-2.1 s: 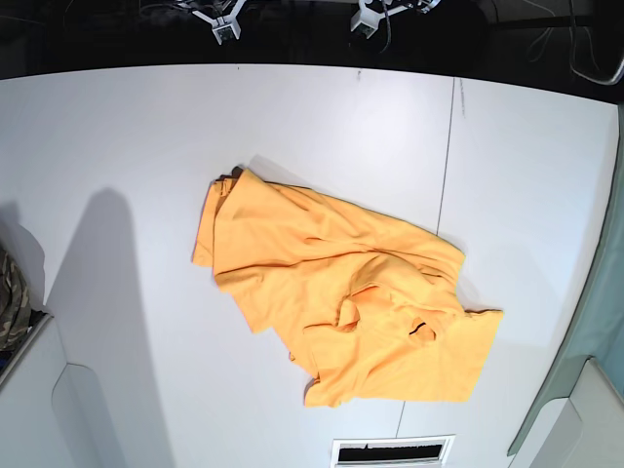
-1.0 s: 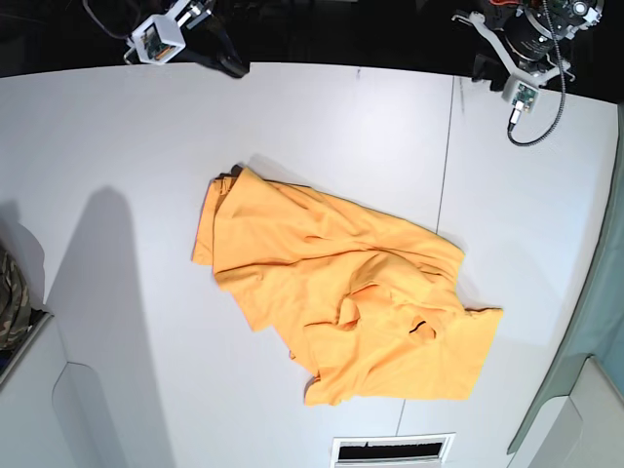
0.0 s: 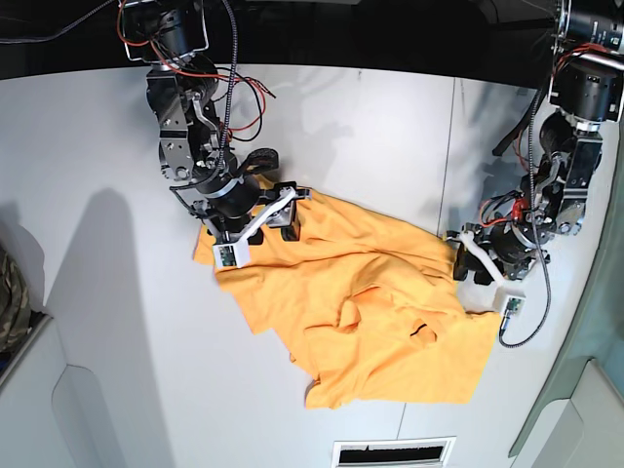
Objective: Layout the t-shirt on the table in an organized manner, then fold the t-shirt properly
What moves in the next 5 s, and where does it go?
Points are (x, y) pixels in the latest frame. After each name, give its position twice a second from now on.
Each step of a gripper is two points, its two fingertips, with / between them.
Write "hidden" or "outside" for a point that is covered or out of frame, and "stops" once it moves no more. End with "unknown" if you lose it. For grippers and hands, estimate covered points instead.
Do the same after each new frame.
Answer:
yellow t-shirt: (349, 294) (349, 294) (349, 294) (345, 295) (326, 299) (238, 301) (191, 263) (185, 260) (188, 261) (203, 261) (218, 262)
robot's left gripper: (471, 281)/(448, 276) (435, 271)/(412, 264) (434, 268)/(412, 262) (435, 272)/(412, 266) (459, 305)/(436, 297) (457, 305)/(434, 296) (410, 289)/(387, 283) (351, 316)/(328, 305) (270, 239)/(249, 223) (289, 226)/(288, 225) (399, 248)/(398, 248)
robot's right gripper: (300, 242)/(270, 245) (357, 272)/(325, 281) (403, 261)/(377, 283) (395, 302)/(394, 303) (329, 461)/(327, 461) (76, 376)/(75, 376) (80, 243)/(58, 229) (186, 282)/(158, 275) (194, 296)/(174, 294) (158, 339)/(158, 339) (129, 352)/(120, 350)

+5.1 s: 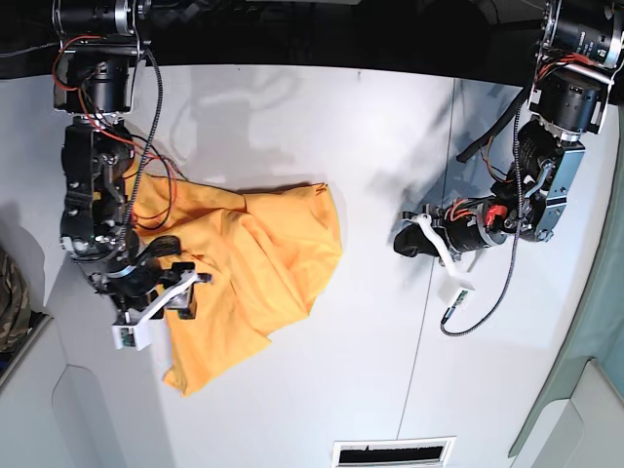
yellow t-shirt: (222, 262) (207, 266) (190, 270) (192, 257) (198, 241) (204, 224) (228, 224) (251, 223) (246, 212) (242, 209) (243, 214)
robot's left gripper: (394, 249)/(393, 249) (338, 237)/(323, 230) (319, 216)/(317, 215) (365, 206)/(358, 201) (361, 198)/(350, 185) (347, 199)/(333, 178) (308, 115)/(293, 97) (300, 90)/(285, 72) (296, 129)/(282, 106) (341, 224)/(323, 205) (312, 197)/(304, 190)
robot's right gripper: (184, 328)/(157, 326) (198, 279)/(197, 279) (112, 380)/(111, 380) (26, 323)/(2, 309) (163, 210)/(139, 202) (173, 214)/(151, 203) (217, 337)/(216, 336) (271, 333)/(239, 332) (165, 235)/(138, 224) (155, 190)/(129, 179) (173, 209)/(156, 201)

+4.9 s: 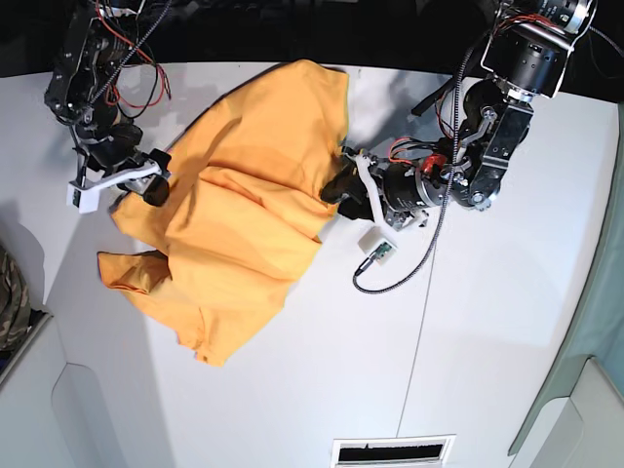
yellow t-shirt: (242, 209) (245, 230) (191, 205) (175, 192) (172, 191) (186, 196) (228, 214) (256, 219) (261, 220) (261, 220) (269, 227)
robot's left gripper: (335, 214)/(317, 198) (348, 229)/(347, 228) (344, 164)/(335, 153) (327, 189)/(310, 169) (289, 245)/(267, 231) (238, 226)/(236, 226) (316, 313)/(314, 311) (188, 212)/(170, 176) (303, 325)/(276, 297) (357, 203)/(332, 179) (330, 152)/(328, 150)
robot's right gripper: (165, 199)/(141, 187) (125, 229)/(124, 228) (34, 207)/(33, 207) (53, 174)/(40, 163) (78, 196)/(65, 187) (130, 202)/(113, 196) (131, 191)/(130, 191) (139, 188)/(127, 184) (153, 221)/(136, 216) (299, 260)/(275, 276) (293, 311)/(292, 311)

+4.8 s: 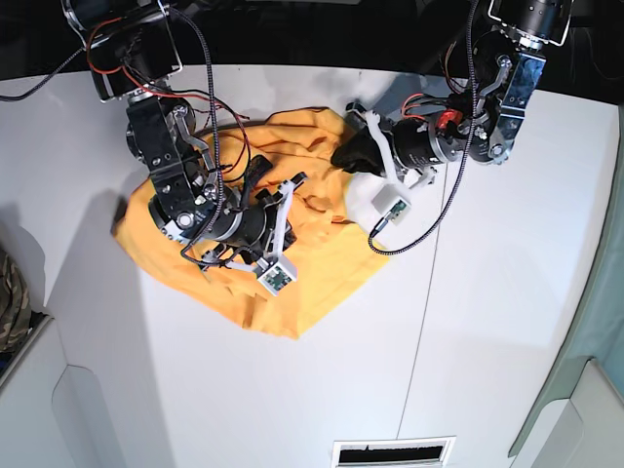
yellow t-shirt: (261, 220) (280, 237) (290, 219) (297, 211) (294, 207) (292, 204) (285, 198) (282, 197) (289, 203) (255, 205) (244, 205)
robot's left gripper: (333, 167)/(331, 165) (311, 94)/(309, 91) (276, 71)/(262, 45) (370, 240)/(344, 219) (308, 277)/(283, 265) (292, 245)/(268, 231) (270, 243)/(268, 242) (327, 311)/(326, 310) (447, 357)/(446, 356) (496, 362)/(489, 357) (488, 326)/(467, 315)
robot's right gripper: (292, 247)/(290, 249) (315, 420)/(313, 421) (290, 417)/(247, 426) (241, 249)/(208, 245) (231, 209)/(196, 208) (230, 205)/(195, 204) (229, 205)/(194, 204) (220, 186)/(185, 183) (174, 215)/(172, 215) (82, 255)/(80, 255) (89, 246)/(67, 240)

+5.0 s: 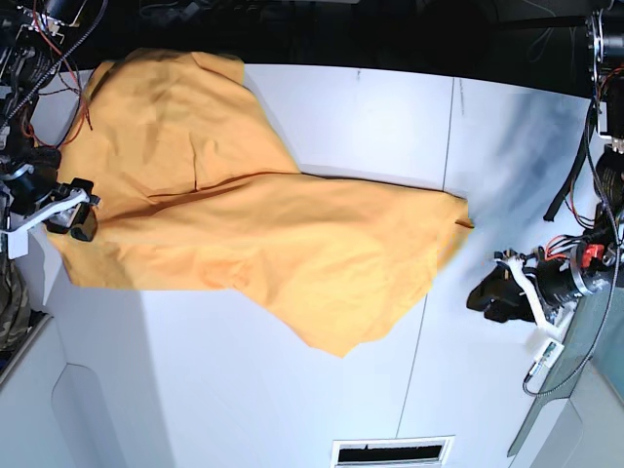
yellow t-shirt: (244, 205) (238, 205) (240, 208) (241, 211) (275, 243) (289, 257) (285, 254) (285, 254) (285, 254) (286, 256) (278, 255)
robot's left gripper: (488, 326)/(467, 315) (463, 235)/(443, 222) (454, 227)/(435, 215) (463, 263)/(461, 262) (556, 362)/(554, 361) (497, 337)/(493, 335) (516, 299)/(501, 295) (491, 174)/(474, 171) (451, 182)/(435, 179) (468, 194)/(468, 194) (495, 228)/(493, 226)
robot's right gripper: (89, 246)/(67, 240) (116, 143)/(94, 138) (118, 124)/(84, 117) (106, 135)/(105, 134) (28, 240)/(27, 240) (81, 290)/(81, 290) (73, 271)/(58, 263) (70, 196)/(57, 187) (63, 219)/(43, 205) (84, 225)/(84, 225) (46, 264)/(46, 264)

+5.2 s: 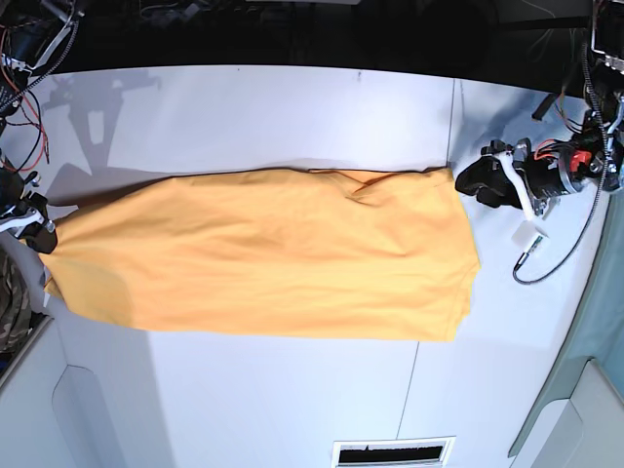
yellow t-shirt: (273, 254) (266, 249) (278, 242) (283, 232) (281, 203) (273, 196) (265, 188) (257, 181) (276, 181) (295, 180) (317, 183)
robot's left gripper: (476, 203)/(454, 189) (431, 178)/(429, 178) (483, 228)/(481, 225) (485, 229)/(483, 226) (422, 106)/(421, 102) (372, 100)/(360, 66) (469, 165)/(449, 147) (456, 153)/(435, 141) (428, 147)/(426, 146) (501, 230)/(500, 229) (554, 293)/(552, 291)
robot's right gripper: (51, 252)/(51, 252) (58, 235)/(58, 235) (30, 251)/(29, 251) (26, 259)/(26, 258) (34, 258)/(33, 258) (44, 260)/(28, 252) (144, 271)/(126, 268) (318, 229)/(295, 238) (347, 176)/(326, 188) (288, 134)/(286, 135) (237, 139)/(235, 140)

